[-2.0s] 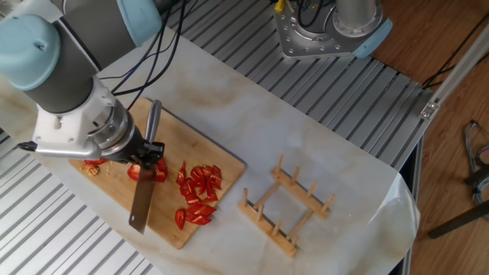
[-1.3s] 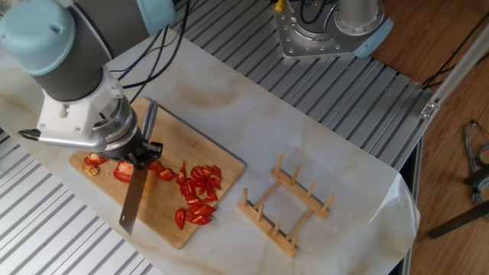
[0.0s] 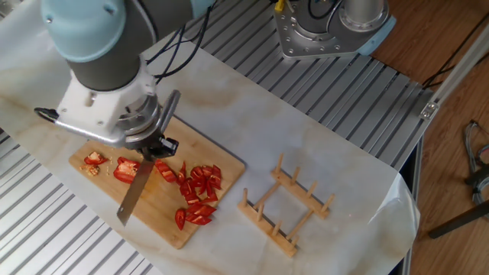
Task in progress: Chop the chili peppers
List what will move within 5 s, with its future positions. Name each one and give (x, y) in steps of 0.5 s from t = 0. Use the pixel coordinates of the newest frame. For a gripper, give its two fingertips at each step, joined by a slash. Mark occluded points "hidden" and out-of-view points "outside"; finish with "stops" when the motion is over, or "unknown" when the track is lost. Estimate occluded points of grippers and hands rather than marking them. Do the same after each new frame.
steel kitchen knife: (147, 160) (145, 165) (146, 167) (148, 166) (151, 165) (154, 164) (155, 165) (156, 166) (156, 167) (156, 168) (153, 169)
gripper: (152, 156)/(151, 155) (151, 161)/(150, 161) (154, 162)/(154, 162) (153, 162)/(153, 162) (157, 162)/(156, 161) (160, 161)/(160, 161) (161, 161)/(160, 161) (162, 162)/(162, 162) (162, 164)/(162, 164) (161, 166)/(161, 166) (157, 168)/(157, 167)

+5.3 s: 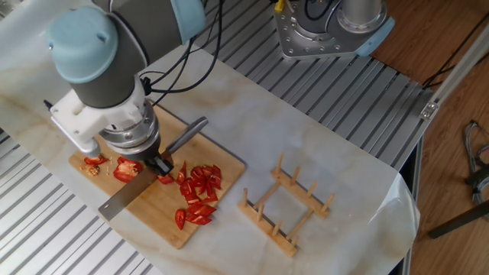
steel kitchen knife: (151, 170) (147, 170) (147, 167) (147, 164) (145, 163) (140, 162) (140, 165) (144, 172) (149, 178) (154, 183) (156, 183)
red chili pepper slices: (162, 173) (158, 173) (157, 173) (157, 173) (157, 173) (157, 173) (157, 174) (157, 174) (162, 178) (169, 183) (173, 183)
gripper: (155, 169)/(155, 169) (153, 169)/(153, 168) (152, 165)/(152, 165) (151, 158)/(150, 158) (150, 158)/(149, 158) (143, 156)/(143, 156) (141, 162)/(140, 162) (145, 170)/(144, 170) (152, 174)/(152, 174) (157, 177)/(157, 177) (163, 180)/(162, 180)

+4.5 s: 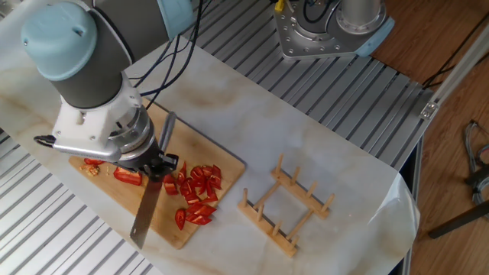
steel kitchen knife: (154, 183) (156, 183) (155, 180) (140, 169) (126, 166) (124, 166) (126, 165) (129, 163) stops
gripper: (157, 177)/(157, 177) (163, 180)/(163, 180) (161, 175)/(161, 175) (153, 167)/(153, 166) (132, 161)/(132, 160) (129, 162)/(128, 161) (133, 161)/(133, 161) (137, 157)/(137, 157) stops

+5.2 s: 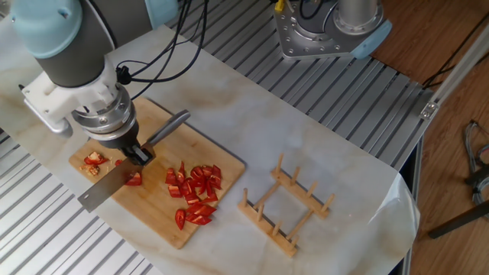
steel kitchen knife: (131, 163) (131, 164) (131, 165) (131, 166) (131, 165) (132, 164) (137, 160) (140, 161) (144, 166) (147, 168) (144, 161)
gripper: (139, 162)/(138, 161) (138, 164)/(138, 164) (138, 163)/(138, 163) (140, 165)/(139, 164) (143, 163)/(142, 163) (145, 159)/(145, 159) (148, 158)/(148, 158) (150, 158)/(150, 158) (151, 162)/(151, 162) (156, 165)/(155, 164) (155, 156)/(154, 156)

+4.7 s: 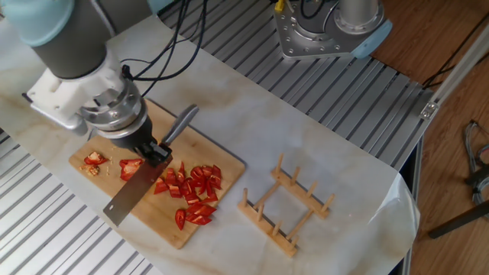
steel kitchen knife: (149, 167) (141, 157) (134, 146) (124, 149) (122, 148) (122, 149) (123, 149) (123, 150) (128, 154) (131, 151) (140, 152)
gripper: (156, 163)/(156, 163) (151, 152)/(150, 151) (139, 140)/(139, 140) (129, 146)/(128, 146) (125, 146)/(124, 146) (128, 144)/(127, 144) (127, 145)/(127, 145) (126, 148)/(125, 148) (131, 150)/(131, 150) (139, 145)/(138, 145) (151, 145)/(150, 145)

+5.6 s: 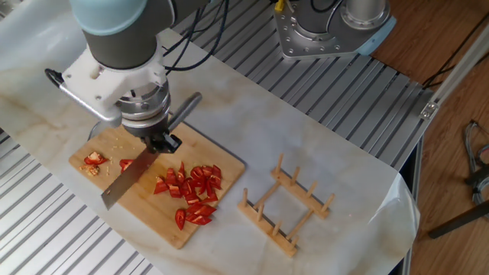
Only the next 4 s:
steel kitchen knife: (150, 153) (135, 154) (125, 152) (128, 144) (129, 143) (130, 143) (130, 144) stops
gripper: (156, 148)/(155, 147) (142, 150)/(141, 150) (131, 147)/(131, 146) (136, 140)/(135, 139) (136, 139)/(136, 138) (135, 140)/(135, 139) (136, 141)/(135, 141) (136, 143)/(135, 143) (133, 144)/(133, 144)

